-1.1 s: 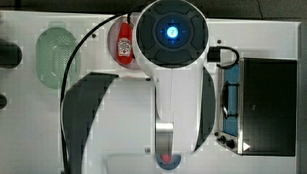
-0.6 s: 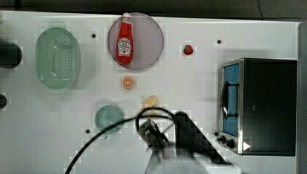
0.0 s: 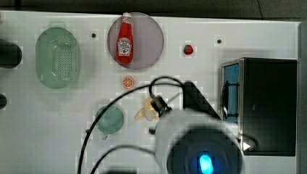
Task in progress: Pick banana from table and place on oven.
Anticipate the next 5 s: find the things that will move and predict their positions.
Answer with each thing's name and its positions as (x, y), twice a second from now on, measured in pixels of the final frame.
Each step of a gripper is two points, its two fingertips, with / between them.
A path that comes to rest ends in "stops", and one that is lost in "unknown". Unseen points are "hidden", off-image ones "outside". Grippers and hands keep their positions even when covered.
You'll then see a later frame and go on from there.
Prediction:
peeled toy banana: (149, 109) (149, 109) hidden hidden hidden hidden (153, 91) (179, 90) (237, 90) (267, 98) (271, 104)
gripper: (182, 135)/(162, 107) (168, 118)/(153, 98) (160, 108)/(146, 92) (155, 118)/(141, 104) (149, 116)/(142, 109) (148, 106)/(142, 101) (153, 102)/(146, 95) (179, 103)/(171, 93) (238, 110)/(230, 100) (274, 114)/(266, 106) (282, 123)/(270, 115)

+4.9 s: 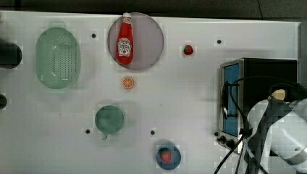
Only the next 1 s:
gripper: (281, 120)/(271, 113) (289, 119)/(267, 107) (299, 118)/(272, 104)

